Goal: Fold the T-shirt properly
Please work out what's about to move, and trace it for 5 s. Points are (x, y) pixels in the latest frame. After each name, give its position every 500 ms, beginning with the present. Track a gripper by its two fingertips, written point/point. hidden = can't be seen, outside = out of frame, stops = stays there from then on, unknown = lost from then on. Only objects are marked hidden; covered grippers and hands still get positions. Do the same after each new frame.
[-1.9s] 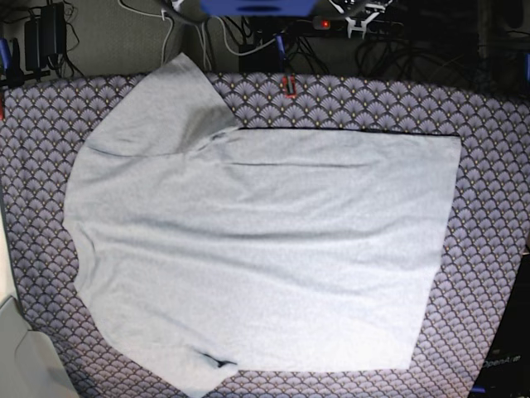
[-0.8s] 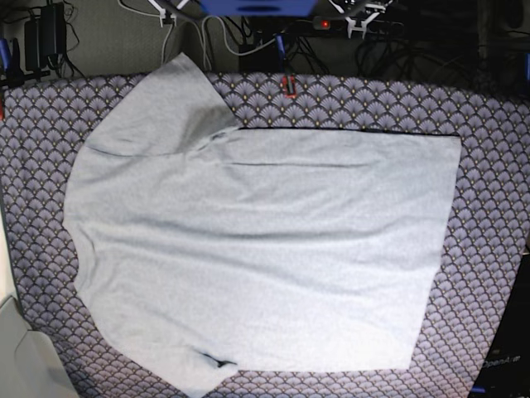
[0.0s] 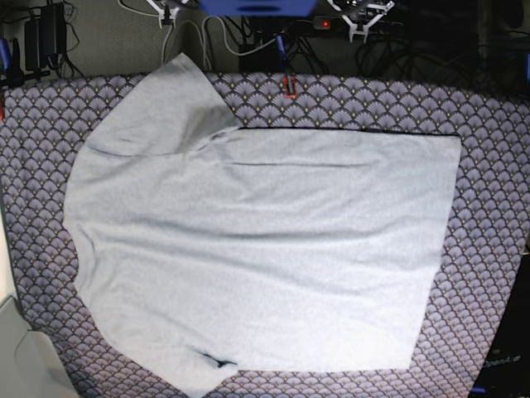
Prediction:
robot's left gripper: (350, 3)/(349, 3) (362, 11)/(362, 11) (374, 14)/(373, 14) (401, 47)/(401, 47) (420, 75)/(420, 75) (430, 85)/(413, 84) (430, 92)/(414, 92) (430, 95)/(414, 94) (430, 95)/(414, 94) (433, 117)/(416, 117) (459, 122)/(440, 128)
robot's right gripper: outside outside (166, 3)/(164, 3) (130, 41)/(128, 41) (131, 95)/(130, 95) (133, 119)/(121, 117) (121, 116)/(110, 113) (124, 99)/(114, 95) (144, 101)/(133, 98) (150, 107)/(147, 107) (148, 107)/(147, 107)

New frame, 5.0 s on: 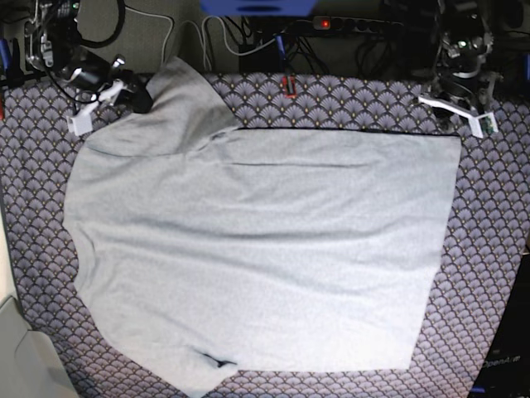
light grey T-shirt: (251, 236) (251, 236) (251, 236) (251, 236) (251, 236) (251, 239) (250, 253) (249, 267) (248, 277) (247, 285) (248, 289)
robot's left gripper: (459, 122)/(440, 128) (463, 138)/(445, 149) (459, 135)/(442, 147) (451, 142)/(441, 149) (444, 144)/(443, 145) (450, 140)/(449, 141) (460, 167)/(459, 168) (463, 211)/(462, 212) (450, 255)/(449, 256) (433, 273)/(431, 274) (446, 281)/(445, 281)
robot's right gripper: (148, 107)/(147, 107) (149, 106)/(148, 106) (149, 107)/(148, 106) (149, 106)/(148, 106) (140, 106)/(139, 106) (129, 113)/(127, 113) (109, 136)/(108, 137) (89, 192)/(87, 192) (84, 223)/(83, 223) (94, 261)/(93, 261) (109, 279)/(108, 279)

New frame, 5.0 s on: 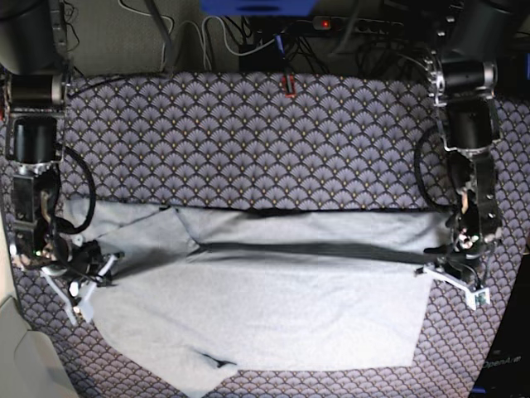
robot's left gripper: (446, 281)/(445, 281) (433, 297)/(432, 298) (436, 298)/(434, 298) (447, 282)/(423, 285) (459, 247)/(437, 255) (467, 226)/(447, 236) (459, 217)/(440, 229) (458, 220)/(440, 233) (446, 232)/(429, 244) (439, 233)/(437, 234) (439, 233)/(437, 234)
robot's right gripper: (109, 279)/(108, 279) (110, 285)/(108, 285) (119, 289)/(117, 290) (126, 284)/(108, 288) (107, 252)/(88, 256) (116, 230)/(96, 236) (116, 227)/(96, 232) (116, 227)/(97, 232) (117, 226)/(97, 232) (85, 232)/(65, 235) (78, 223)/(61, 224)

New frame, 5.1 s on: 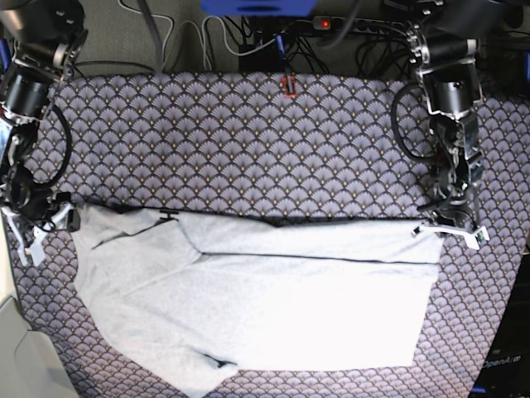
light grey T-shirt: (248, 291) (248, 291) (248, 289) (248, 277) (248, 252) (249, 223) (251, 202) (253, 191) stops
robot's left gripper: (439, 233)/(437, 234) (439, 233)/(437, 234) (440, 231)/(438, 232) (447, 219)/(446, 220) (452, 201)/(450, 202) (464, 164)/(463, 165) (468, 126)/(467, 126) (469, 118)/(467, 118) (480, 117)/(461, 122) (497, 121)/(472, 131) (511, 181)/(485, 194)
robot's right gripper: (79, 225)/(61, 226) (85, 217)/(69, 216) (85, 210)/(74, 208) (77, 188)/(75, 188) (65, 152)/(64, 152) (67, 117)/(65, 117) (67, 100)/(66, 100) (70, 90)/(69, 90) (77, 88)/(61, 93) (33, 99)/(17, 101) (26, 176)/(8, 180)

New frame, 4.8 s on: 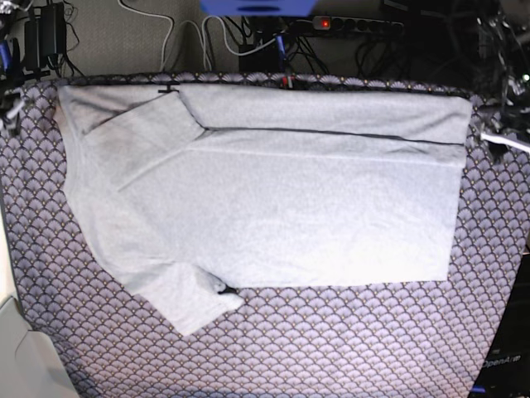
robot's left gripper: (516, 150)/(491, 162) (491, 210)/(465, 223) (482, 232)/(455, 244) (483, 231)/(457, 244) (483, 232)/(456, 244) (482, 231)/(455, 244) (482, 237)/(456, 250) (479, 248)/(455, 262) (471, 257)/(447, 270) (463, 257)/(439, 267) (458, 250)/(435, 261)
robot's right gripper: (20, 131)/(3, 133) (54, 236)/(38, 239) (97, 272)/(81, 276) (116, 255)/(101, 257) (110, 267)/(94, 268) (107, 258)/(91, 259) (105, 256)/(104, 256) (104, 255)/(102, 255) (108, 255)/(107, 255) stops

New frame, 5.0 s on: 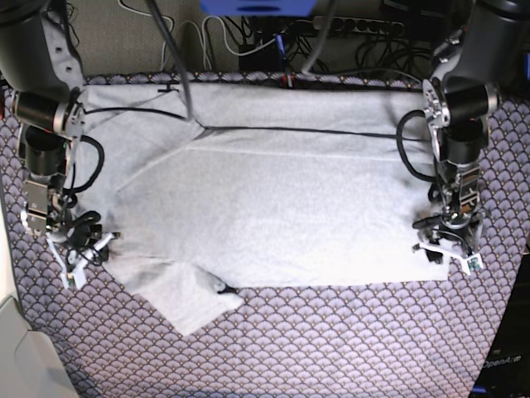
light grey T-shirt: (253, 191) (253, 191) (253, 191) (253, 190) (253, 180) (254, 175) (252, 160) (251, 151) (251, 145) stops
robot's left gripper: (458, 250)/(435, 261) (446, 256)/(432, 260) (441, 255)/(440, 256) (441, 258)/(440, 258) (455, 249)/(454, 249) (457, 249)/(455, 249) (464, 214)/(463, 214) (462, 194)/(460, 194) (459, 174)/(458, 174) (461, 163)/(453, 165) (469, 162)/(451, 166)
robot's right gripper: (108, 255)/(107, 255) (108, 255)/(107, 255) (108, 255)/(107, 255) (104, 255)/(103, 255) (90, 254)/(89, 254) (81, 232)/(80, 232) (73, 212)/(72, 212) (67, 179)/(66, 180) (71, 155)/(69, 156) (72, 148)/(71, 148) (78, 138)/(59, 145)

